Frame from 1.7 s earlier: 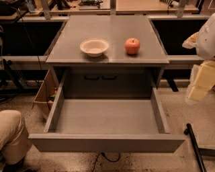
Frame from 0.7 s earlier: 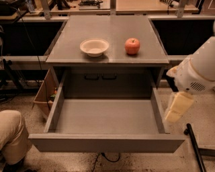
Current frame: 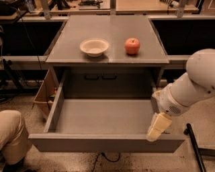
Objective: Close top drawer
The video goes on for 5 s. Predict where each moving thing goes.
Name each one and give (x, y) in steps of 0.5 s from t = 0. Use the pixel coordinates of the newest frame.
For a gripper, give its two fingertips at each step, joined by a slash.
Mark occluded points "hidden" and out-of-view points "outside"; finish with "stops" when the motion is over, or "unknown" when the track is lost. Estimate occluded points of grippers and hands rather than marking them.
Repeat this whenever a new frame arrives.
grey drawer: (107, 112) (107, 112) (107, 112) (107, 112) (107, 112) (107, 107) (107, 103) (107, 99) (107, 96) stops
robot gripper: (153, 96)/(150, 139) (149, 101)/(145, 144) (145, 106)/(139, 148) (140, 110)/(134, 151) (132, 114)/(128, 145) (128, 120)/(126, 137) (127, 116)/(125, 128) (127, 108)/(125, 121) (125, 87)/(121, 120) (123, 84)/(121, 114) (121, 89)/(120, 110)

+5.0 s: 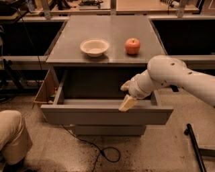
grey drawer: (107, 96) (107, 94) (107, 93) (107, 92) (107, 91) (107, 91) (107, 91) (107, 91) (107, 90) (107, 89) (108, 87)
robot gripper: (121, 89)/(120, 110) (122, 97)/(121, 104) (123, 100)/(122, 103) (124, 101)/(124, 104) (125, 104)/(125, 106) (125, 106)/(125, 109) (123, 108)/(122, 111) (120, 108)/(119, 110) (116, 104)/(115, 106) (110, 99)/(110, 101) (107, 96)/(106, 98)

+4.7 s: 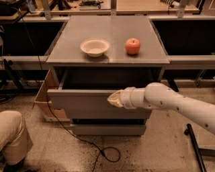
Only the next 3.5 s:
grey drawer: (107, 88) (108, 87) (108, 86) (107, 84) stops
robot gripper: (109, 98)/(108, 100) (106, 95)/(106, 97) (104, 92)/(104, 93) (102, 89)/(102, 90) (100, 87)/(99, 88) (100, 88)/(100, 89) (106, 94)/(105, 95) (112, 100)/(111, 101)

